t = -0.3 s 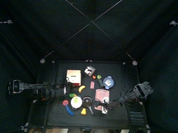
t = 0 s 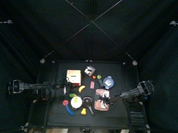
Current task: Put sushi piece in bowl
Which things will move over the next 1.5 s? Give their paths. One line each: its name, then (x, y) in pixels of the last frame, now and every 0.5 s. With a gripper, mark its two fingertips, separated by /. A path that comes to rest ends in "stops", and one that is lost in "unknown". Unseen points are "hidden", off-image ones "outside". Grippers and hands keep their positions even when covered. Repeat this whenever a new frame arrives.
robot's right gripper: (100, 101)/(101, 98) (105, 86)/(107, 83) (106, 85)/(110, 81) (106, 84)/(110, 80)

